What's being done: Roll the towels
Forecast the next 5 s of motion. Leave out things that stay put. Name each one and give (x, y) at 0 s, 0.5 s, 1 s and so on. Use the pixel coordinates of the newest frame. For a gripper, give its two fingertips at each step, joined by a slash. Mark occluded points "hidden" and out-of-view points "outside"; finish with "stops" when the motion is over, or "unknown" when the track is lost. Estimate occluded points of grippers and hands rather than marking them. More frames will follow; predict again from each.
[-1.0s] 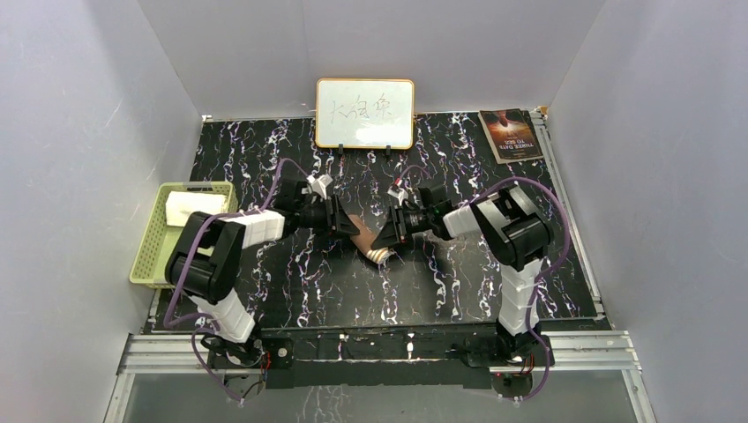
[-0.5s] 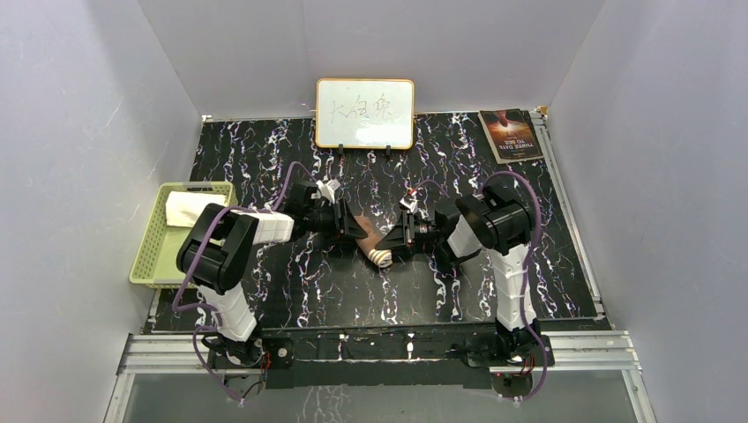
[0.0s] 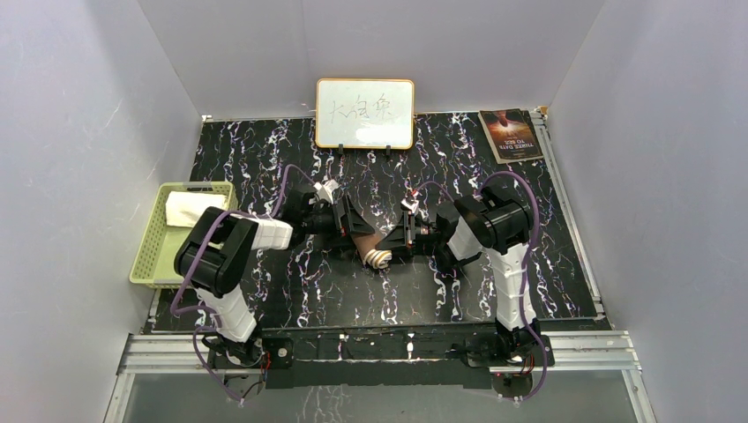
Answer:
brown rolled towel: (369, 243) (339, 216) (304, 185) (224, 193) (204, 206) (198, 218) (235, 207) (236, 207) (233, 214) stops
white rolled towel: (195, 209) (195, 209) (195, 209) (195, 209) (196, 208) (198, 205) (230, 187) stops
green plastic basket: (186, 234) (186, 234) (186, 234) (186, 234) (186, 234) (189, 233) (226, 217) stops
robot's left gripper: (357, 242)/(374, 231) (370, 243)/(373, 239) (335, 205)/(337, 202) (219, 187)/(221, 183) (183, 202)/(184, 199) (187, 217)/(189, 213) (236, 209)/(238, 205) (235, 210)/(238, 202) (233, 232)/(240, 204) (229, 222)/(231, 218) (245, 241)/(246, 240)
robot's right gripper: (375, 248)/(376, 250) (376, 250)/(377, 252) (379, 218)/(384, 219) (386, 209)/(392, 211) (368, 224)/(373, 222) (367, 231)/(371, 228) stops

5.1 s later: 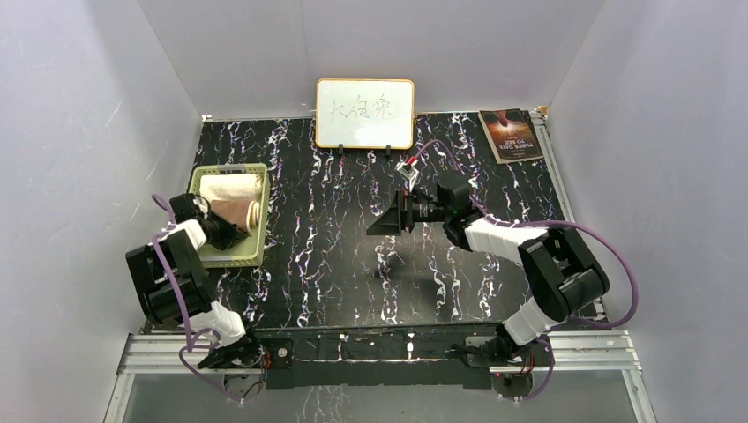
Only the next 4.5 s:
brown rolled towel: (233, 213) (235, 206) (236, 199) (236, 202) (233, 203) (229, 201) (231, 184) (234, 169) (237, 153) (237, 152)
white rolled towel: (230, 186) (230, 184) (230, 182) (230, 182) (225, 181) (218, 179) (222, 162) (228, 147) (235, 132) (235, 131)
green plastic basket: (227, 215) (227, 215) (227, 213) (227, 213) (224, 211) (221, 208) (223, 191) (228, 174) (232, 157) (233, 157)
robot's left gripper: (244, 236)/(245, 235) (246, 223)/(247, 222) (254, 213)/(255, 212) (235, 212)/(246, 200) (252, 223)/(267, 215) (260, 216)/(261, 215) (263, 183)/(265, 183) (264, 166)/(272, 165) (238, 134)/(270, 130) (247, 167)/(279, 162)
robot's right gripper: (366, 231)/(372, 227) (362, 229)/(369, 227) (360, 230)/(367, 228) (358, 232)/(366, 229) (357, 234)/(365, 231) (357, 234)/(365, 231) (357, 236)/(366, 234) (355, 233)/(365, 230) (359, 205)/(375, 198) (412, 156)/(438, 157)

